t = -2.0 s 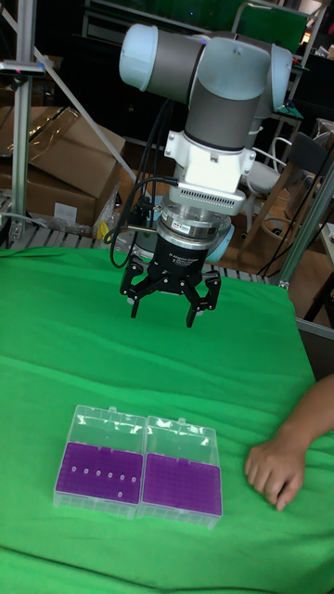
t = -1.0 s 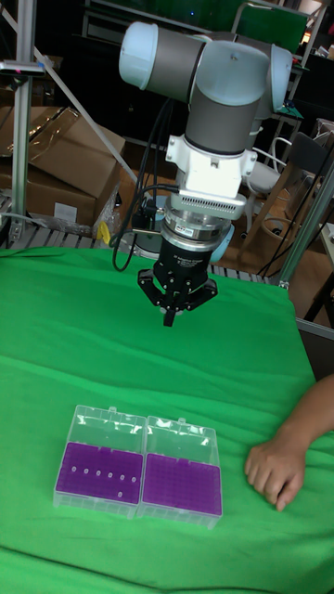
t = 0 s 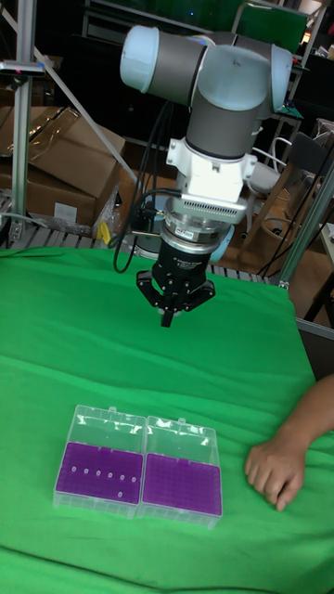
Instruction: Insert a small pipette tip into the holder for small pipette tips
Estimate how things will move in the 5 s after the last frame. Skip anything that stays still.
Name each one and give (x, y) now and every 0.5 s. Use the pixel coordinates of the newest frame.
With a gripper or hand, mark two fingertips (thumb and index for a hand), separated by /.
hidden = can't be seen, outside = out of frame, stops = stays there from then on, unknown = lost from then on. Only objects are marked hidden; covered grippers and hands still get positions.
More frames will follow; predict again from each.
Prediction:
black two-finger gripper: (163, 326)/(168, 327) (153, 325)/(158, 326) (143, 324)/(148, 325) (137, 323)/(142, 324) (136, 325)/(141, 325) (130, 325)/(135, 326) (131, 345)/(139, 345) (141, 351)/(146, 352) (140, 355)/(144, 356) (132, 363)/(137, 364) (105, 384)/(110, 384)

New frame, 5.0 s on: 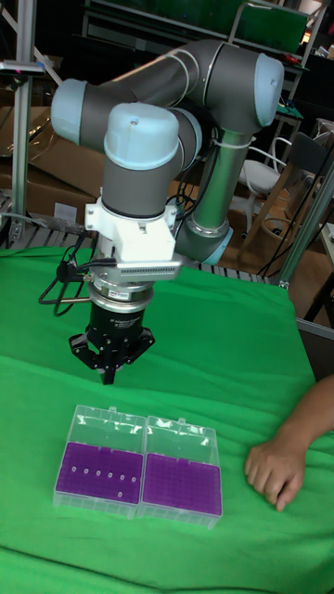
black two-finger gripper: (105, 384)/(110, 384) (100, 388)/(107, 388) (79, 417)/(87, 417) (69, 440)/(79, 440) (68, 459)/(79, 458) (68, 471)/(79, 470) (69, 472)/(80, 471) (70, 471)/(80, 470) (70, 471)/(81, 470) (70, 472)/(80, 471) (71, 473)/(78, 472)

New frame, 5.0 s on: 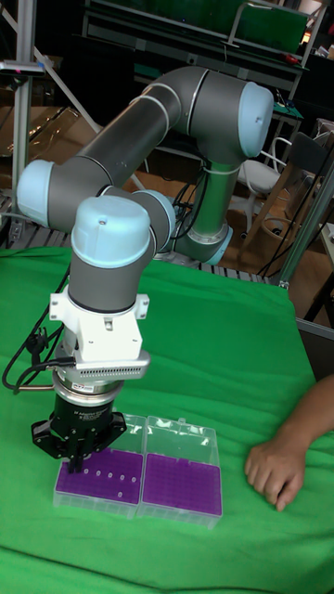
small clear pipette tip: (74, 470) (72, 470) (68, 465) (77, 454) (107, 451) (136, 452) (158, 461) (165, 463) (163, 466) (160, 471) (159, 472)
small clear pipette tip: (86, 471) (83, 472) (80, 471) stops
black two-finger gripper: (71, 473)/(78, 472) (69, 472)/(76, 471) (66, 465)/(73, 465) (76, 452)/(83, 452) (105, 448)/(112, 449) (134, 450)/(141, 450) (157, 458)/(163, 459) (164, 460)/(171, 461) (162, 463)/(169, 464) (159, 468)/(166, 469) (158, 470)/(165, 471)

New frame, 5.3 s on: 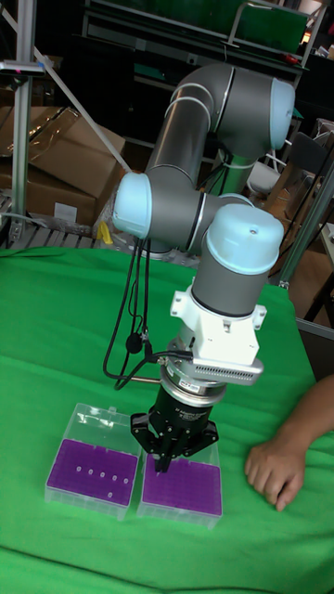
small clear pipette tip: (159, 473) (157, 474) (157, 474) (157, 474) (162, 475) (170, 476) stops
small clear pipette tip: (79, 469) (79, 469) (79, 469) (79, 469) (87, 472) (98, 477) stops
purple tip holder box with clear lid: (96, 461) (96, 461) (96, 461) (96, 461) (103, 463) (113, 467) stops
purple tip holder box with clear lid: (181, 472) (180, 471) (180, 471) (180, 471) (186, 472) (193, 472) stops
black two-finger gripper: (158, 471)/(164, 472) (153, 466)/(163, 467) (144, 468)/(153, 468) (117, 472)/(129, 471) (95, 475)/(108, 473) (82, 477)/(97, 475) (86, 478)/(100, 476) (90, 479)/(103, 477) (91, 481)/(103, 480) (92, 483)/(103, 482) (93, 485)/(103, 484)
human hand: (279, 510)/(272, 503) (279, 510)/(272, 503) (280, 506)/(274, 500) (197, 465)/(188, 462) (159, 443)/(149, 447) (165, 441)/(152, 451) (164, 440)/(151, 451) (163, 440)/(150, 451) (185, 443)/(172, 448) (208, 447)/(194, 444) (226, 450)/(213, 441)

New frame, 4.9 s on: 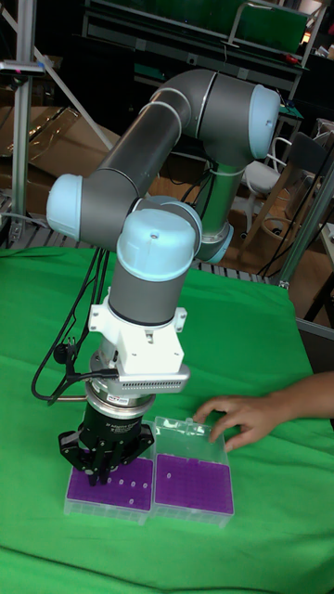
small clear pipette tip: (97, 478) (97, 479) (96, 475) (102, 467) (122, 457) (153, 459) (170, 466) (174, 472) (175, 478) stops
black two-finger gripper: (92, 485)/(103, 484) (95, 485)/(103, 484) (95, 478)/(102, 477) (101, 467)/(108, 467) (120, 456)/(128, 456) (151, 458)/(158, 458) (169, 465)/(176, 465) (173, 471)/(180, 472) (175, 478)/(181, 478) stops
human hand: (226, 450)/(212, 442) (227, 454)/(218, 443) stops

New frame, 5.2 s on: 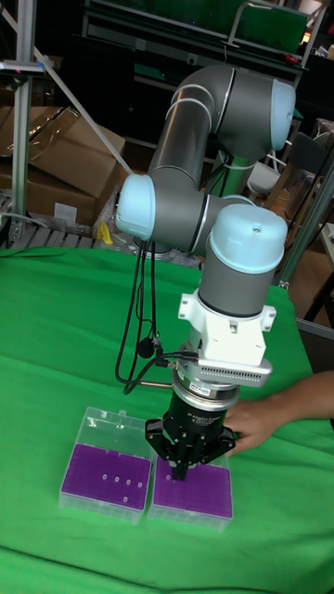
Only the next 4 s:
black two-finger gripper: (175, 479)/(182, 480) (174, 478)/(182, 479) (174, 476)/(181, 477) (174, 476)/(180, 477) (173, 477)/(180, 478) (172, 479)/(180, 480) (150, 478)/(160, 479) (127, 478)/(139, 478) (105, 477)/(118, 477)

